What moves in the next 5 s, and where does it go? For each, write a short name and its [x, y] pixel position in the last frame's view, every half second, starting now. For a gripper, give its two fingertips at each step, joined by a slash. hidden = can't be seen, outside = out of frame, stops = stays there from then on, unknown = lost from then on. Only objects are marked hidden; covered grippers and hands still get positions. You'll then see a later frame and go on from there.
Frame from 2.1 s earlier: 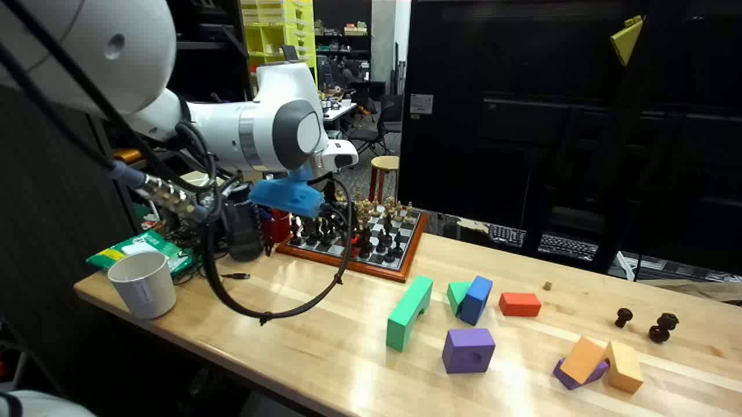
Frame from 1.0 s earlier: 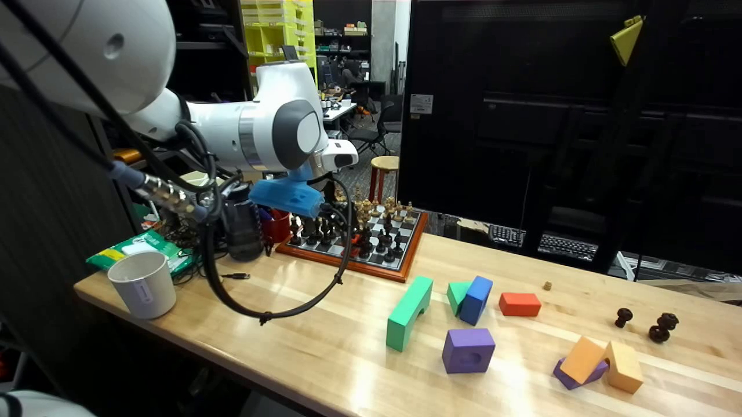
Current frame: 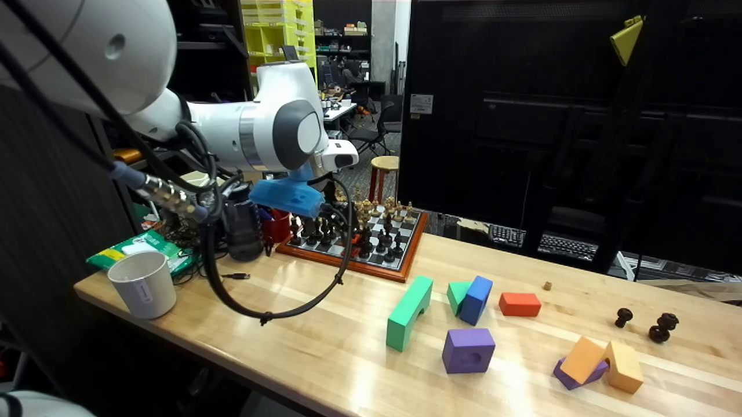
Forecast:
gripper: [346, 242]/[313, 233] [344, 271]/[311, 261] [368, 309]/[339, 288] [389, 330]/[362, 302] [388, 328]/[370, 296] [385, 350]/[380, 312] [375, 350]/[377, 311] [377, 345]/[380, 307] [387, 350]/[395, 311] [431, 366]/[423, 322] [448, 357]/[431, 316]

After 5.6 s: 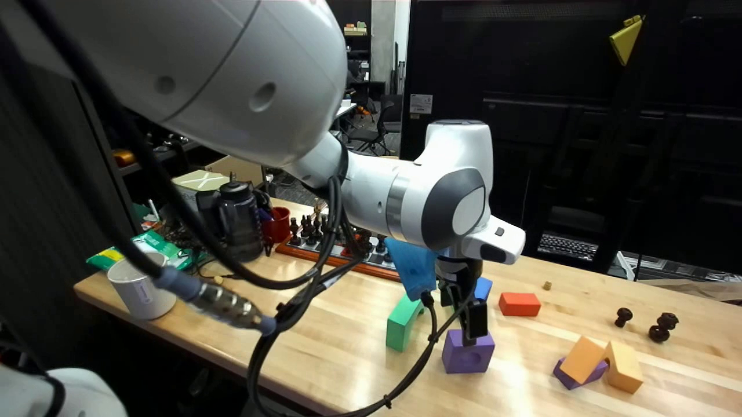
purple block with hole: [468, 351] [468, 351] [467, 351] [468, 352] [465, 344] [442, 323] [437, 313] [432, 302] [425, 296] [416, 293] [407, 290]
gripper: [468, 343]/[447, 307] [475, 360]/[453, 323] [475, 365]/[460, 338] [473, 362]/[464, 345] [472, 351]/[462, 335] [448, 329]/[436, 314] [449, 302]/[431, 291] [449, 295]/[426, 289] [442, 298]/[419, 293] [427, 289]/[405, 284] [416, 284]/[396, 279]

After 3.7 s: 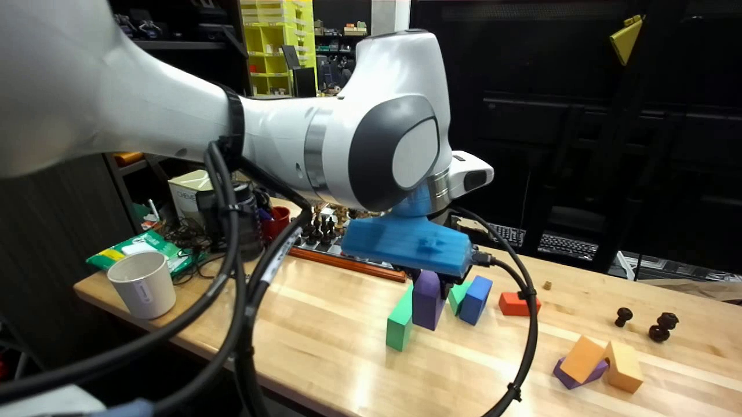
purple block with hole: [430, 298] [421, 295] [412, 291] [404, 289] [409, 290] stops
gripper: [444, 295]/[421, 290] [435, 297]/[412, 292] [420, 284]/[399, 278] [415, 290]/[395, 284] [420, 293]/[401, 288] [424, 290]/[405, 285] [425, 289]/[406, 284] [424, 291]/[405, 286] [422, 292]/[404, 287] stops

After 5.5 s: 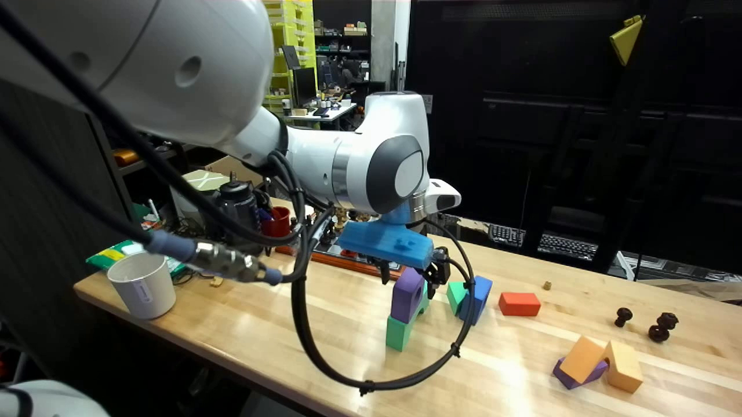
gripper: [429, 296]/[388, 283] [430, 286]/[389, 269] [426, 281]/[392, 253] [439, 300]/[420, 261] [449, 312]/[447, 270] [476, 324]/[475, 281] [491, 323]/[489, 282] [489, 308]/[484, 270] [481, 294]/[475, 260] [473, 302]/[467, 270] [467, 310]/[462, 279]

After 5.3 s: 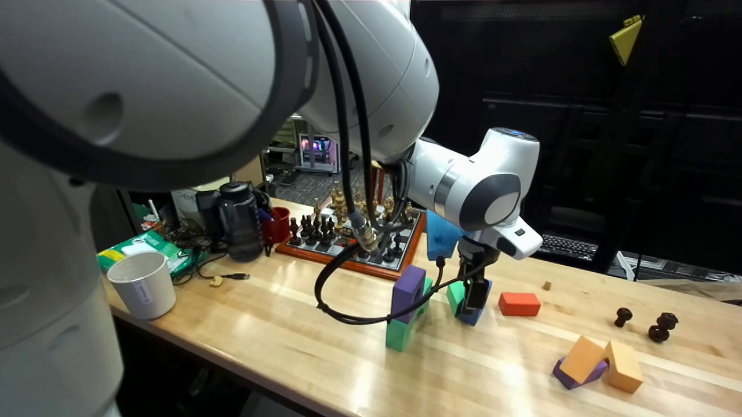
gripper: [465, 312]/[461, 282] [463, 310]/[460, 290] [464, 302]/[463, 300] [467, 298]/[467, 298] [470, 290]/[468, 281] [471, 299]/[463, 274] [493, 300]/[472, 267] [511, 314]/[470, 282] [517, 311]/[468, 290] [512, 293]/[465, 280] [511, 291]/[465, 278]

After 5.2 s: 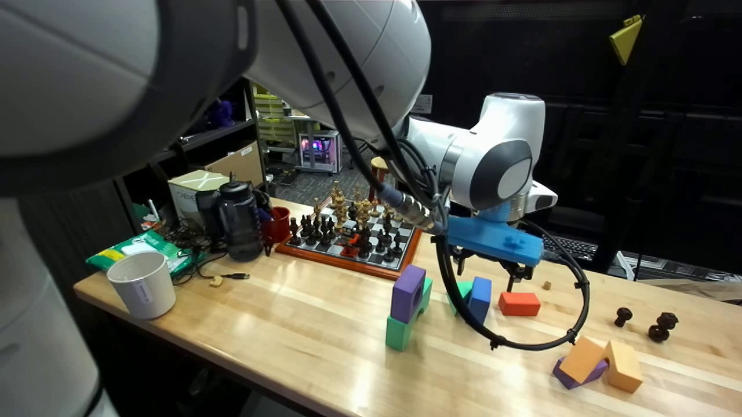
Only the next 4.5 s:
blue block: [478, 301] [478, 301] [478, 301] [475, 300] [476, 300] [478, 285] [479, 259] [451, 245] [430, 239] [419, 244]
gripper: [507, 289]/[462, 274] [495, 296]/[452, 281] [495, 298]/[453, 285] [488, 295]/[462, 288] [485, 294]/[468, 289] [489, 286]/[471, 281] [487, 255]/[469, 251] [458, 237]/[441, 233] [437, 231]/[420, 228] [427, 235]/[410, 232]

